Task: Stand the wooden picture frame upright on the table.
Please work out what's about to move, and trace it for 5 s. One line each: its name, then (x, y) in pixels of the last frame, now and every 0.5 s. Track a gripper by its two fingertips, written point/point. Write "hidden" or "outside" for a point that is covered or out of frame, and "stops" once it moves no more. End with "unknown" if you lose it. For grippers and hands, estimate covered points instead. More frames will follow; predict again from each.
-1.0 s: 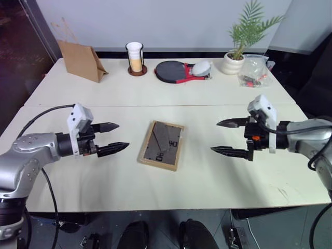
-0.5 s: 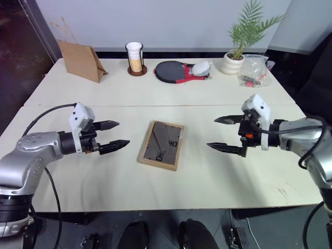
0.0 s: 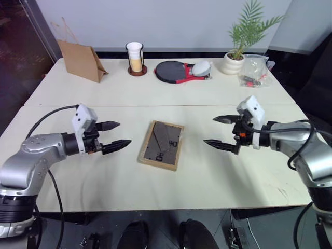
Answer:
wooden picture frame: (161, 146) (161, 146) (160, 148) (159, 155) (156, 156) (150, 155) (150, 155) (155, 156) (155, 146) (154, 134) (156, 134)
left gripper: (121, 124)/(132, 141) (139, 139)/(141, 140) (142, 152)/(143, 154) (132, 161)/(134, 164) (133, 164)/(138, 168) (143, 165)/(147, 164) (146, 165)/(149, 162) (149, 167)/(152, 165) (147, 162)/(150, 159) (145, 153)/(148, 149) (148, 153)/(151, 149)
right gripper: (212, 119)/(203, 141) (198, 136)/(197, 137) (179, 144)/(179, 146) (183, 150)/(182, 151) (180, 155)/(179, 157) (171, 160)/(170, 162) (171, 160)/(170, 162) (177, 158)/(176, 160) (180, 151)/(179, 153) (182, 132)/(180, 137) (171, 119)/(166, 135)

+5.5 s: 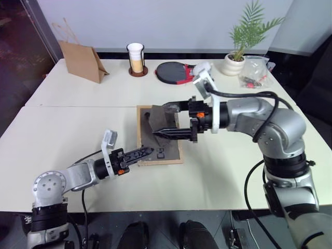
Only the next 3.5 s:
wooden picture frame: (159, 134) (163, 133) (162, 132) (160, 131) (161, 128) (161, 123) (160, 126) (158, 128)
left gripper: (151, 153)/(154, 149) (154, 151)/(157, 148) (153, 150)/(156, 147) (145, 157)/(151, 149) (131, 152)/(137, 152) (108, 129)/(118, 142) (114, 131)/(125, 145) (116, 132)/(127, 146)
right gripper: (161, 107)/(152, 133) (185, 97)/(179, 125) (172, 105)/(170, 127) (165, 114)/(166, 125) (165, 122)/(166, 128) (167, 133)/(165, 139) (183, 134)/(182, 148) (197, 131)/(197, 151)

